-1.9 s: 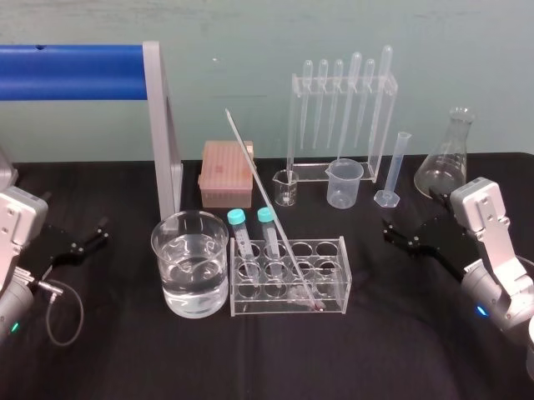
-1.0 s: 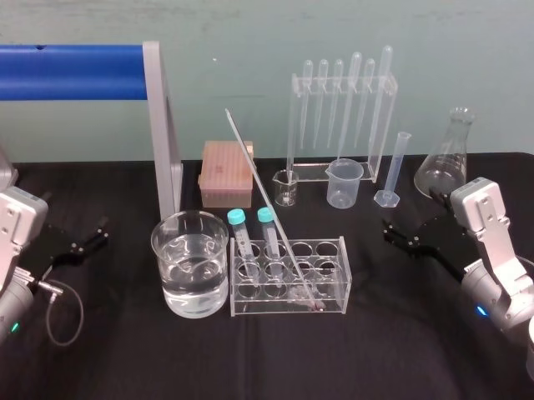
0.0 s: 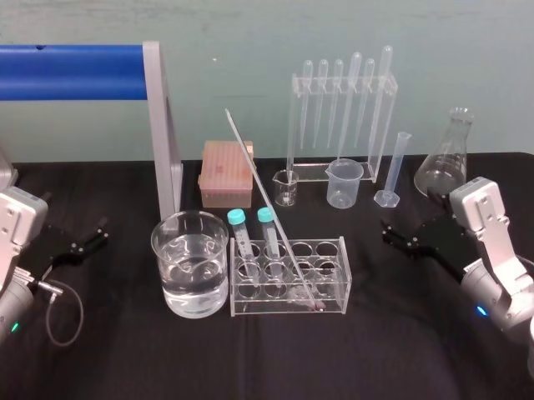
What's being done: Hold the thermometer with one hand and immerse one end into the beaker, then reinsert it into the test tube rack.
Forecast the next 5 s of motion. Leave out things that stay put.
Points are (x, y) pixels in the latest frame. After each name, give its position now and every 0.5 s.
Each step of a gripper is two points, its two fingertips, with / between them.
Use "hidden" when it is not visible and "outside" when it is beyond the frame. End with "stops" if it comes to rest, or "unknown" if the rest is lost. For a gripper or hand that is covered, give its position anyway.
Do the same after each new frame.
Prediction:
glass thermometer: (272, 209) (272, 209) (272, 209) (272, 209) (272, 209) (272, 209) (272, 209) (271, 208) (258, 189) (225, 143) (193, 98)
robot's right gripper: (382, 214)/(426, 190) (341, 196)/(376, 177) (262, 190)/(291, 162) (224, 171)/(257, 147) (218, 179)/(250, 153) (220, 176)/(248, 153) (228, 169)/(242, 158) (237, 165)/(239, 163) (241, 137)/(244, 135) (266, 32)/(269, 30) (168, 28)/(170, 25)

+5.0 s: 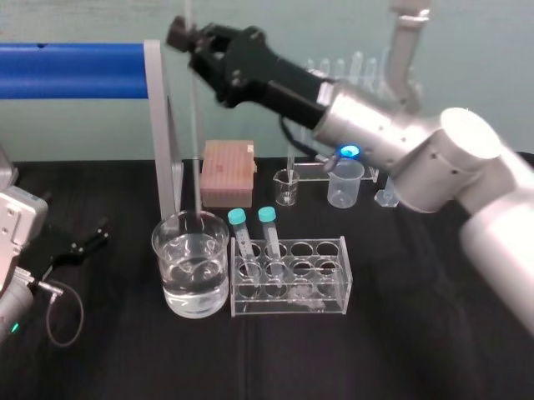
glass thermometer: (193, 98) (183, 154) (180, 186) (181, 194) (181, 195) (181, 197) (181, 199) (181, 201) stops
robot's right gripper: (168, 28)/(170, 25) (150, 112)/(152, 110) (152, 140)/(154, 137) (151, 151)/(153, 149) (151, 154)/(153, 151) (151, 154)/(153, 151) (151, 154)/(153, 151) (152, 157)/(154, 154) (151, 160)/(153, 157) stops

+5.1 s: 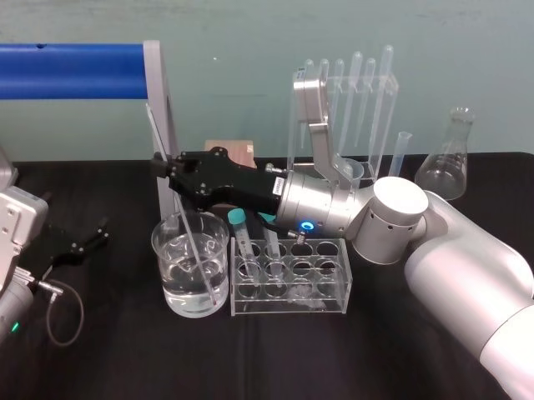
glass thermometer: (181, 204) (181, 204) (181, 205) (181, 206) (180, 206) (180, 199) (190, 190) (243, 175) (296, 160) (294, 173) (281, 204)
robot's right gripper: (151, 162)/(152, 159) (151, 162)/(153, 159) (151, 164)/(153, 161) (150, 165)/(152, 162) (150, 166)/(152, 163) (150, 166)/(152, 163) (149, 127)/(150, 124) outside (291, 96)/(293, 94) (274, 127)/(277, 125) (257, 160)/(259, 158)

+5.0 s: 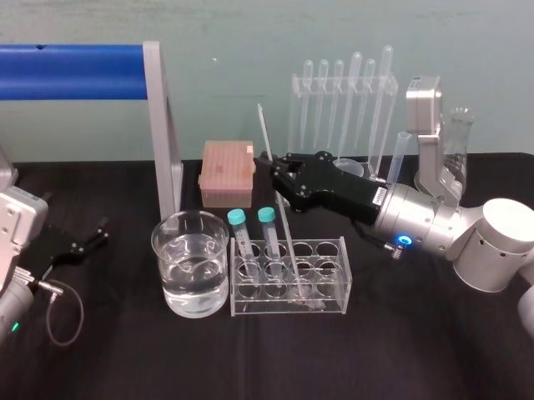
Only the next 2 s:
glass thermometer: (281, 204) (283, 208) (266, 213) stops
robot's right gripper: (257, 160)/(259, 158) (255, 163)/(257, 160) (248, 166)/(258, 154) (255, 160)/(278, 136) (370, 189)/(411, 178)

